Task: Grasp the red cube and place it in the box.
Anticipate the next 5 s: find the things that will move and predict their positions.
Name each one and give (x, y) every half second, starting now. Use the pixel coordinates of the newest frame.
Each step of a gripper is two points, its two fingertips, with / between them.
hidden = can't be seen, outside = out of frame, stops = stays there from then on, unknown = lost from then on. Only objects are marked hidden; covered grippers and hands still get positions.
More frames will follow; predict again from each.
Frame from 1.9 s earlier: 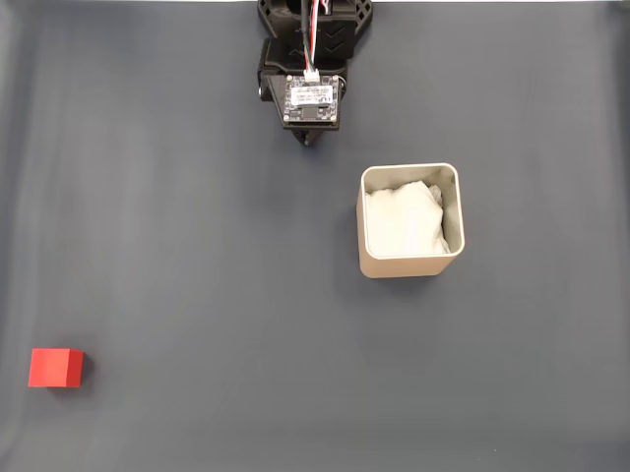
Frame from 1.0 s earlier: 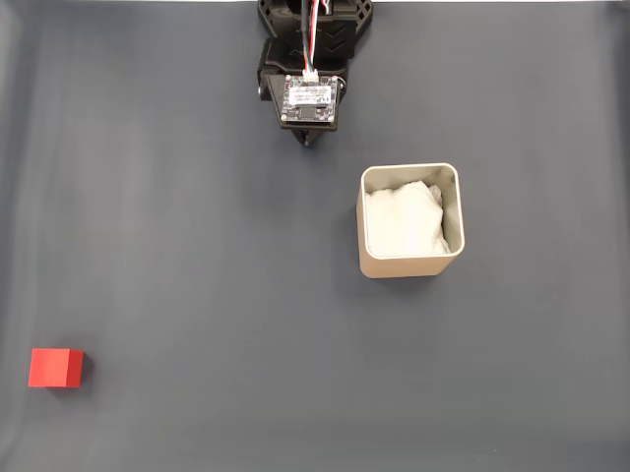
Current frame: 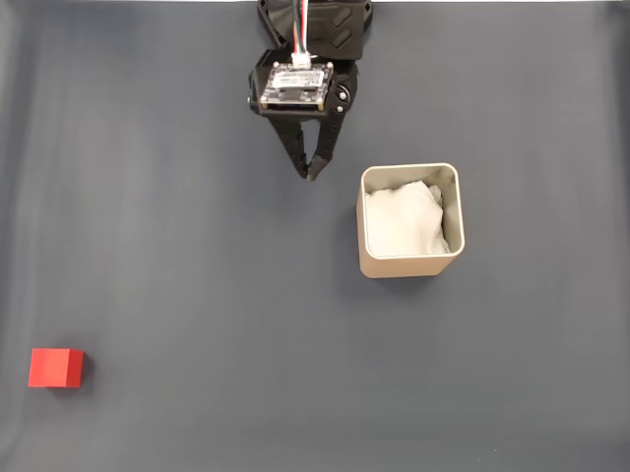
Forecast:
black robot gripper: (304, 177)/(312, 180) (250, 202)/(259, 206) (144, 228)/(151, 235) (69, 251)/(75, 257) (44, 279)/(49, 285) (37, 302)/(60, 321) (17, 313)/(67, 345) (8, 326)/(84, 368) (9, 338)/(86, 377) (26, 346)/(102, 383) (25, 350)/(100, 387)

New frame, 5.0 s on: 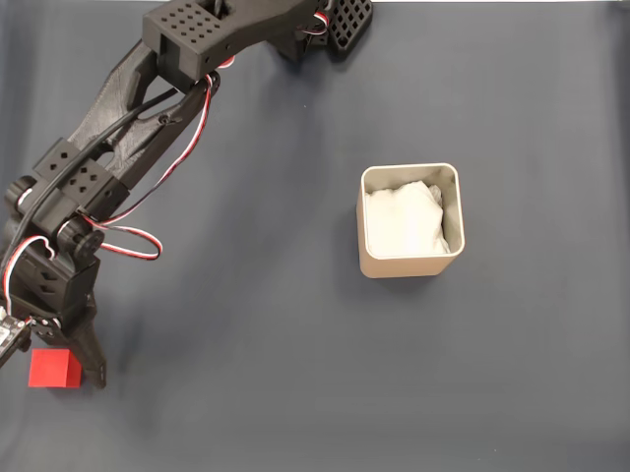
red cube: (56, 368) (56, 368) (57, 363) (58, 358) (111, 310) (169, 266) (251, 236) (333, 206) (377, 197) (393, 202) (403, 201)
black robot gripper: (25, 350)/(100, 387) (29, 353)/(103, 390) (35, 349)/(96, 379) (41, 345)/(89, 368) (92, 298)/(142, 319) (149, 256)/(201, 273) (229, 230)/(280, 235) (309, 205)/(359, 198) (350, 199)/(400, 185) (364, 205)/(414, 187) (376, 205)/(424, 185)

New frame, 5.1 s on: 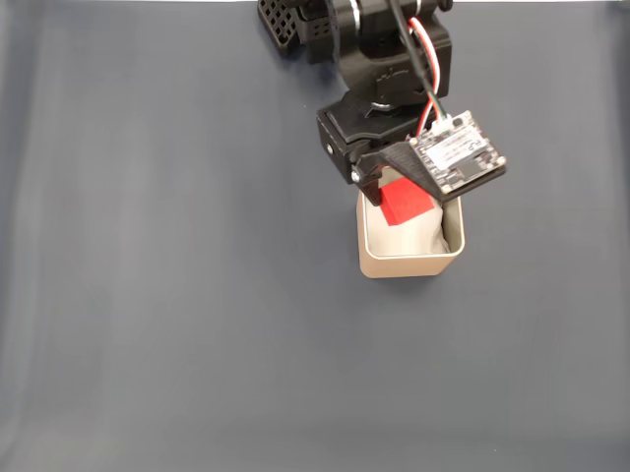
red cube: (406, 201) (406, 204) (420, 212) (408, 215) (395, 217) stops
black robot gripper: (378, 205)/(426, 185) (378, 207)/(426, 188) (383, 229)/(466, 184) (382, 230)/(482, 178) (380, 232)/(499, 172) (348, 233)/(427, 199) (315, 225)/(345, 218) (307, 183)/(313, 183) (310, 164)/(314, 166) (314, 153)/(319, 155) (311, 150)/(316, 151)

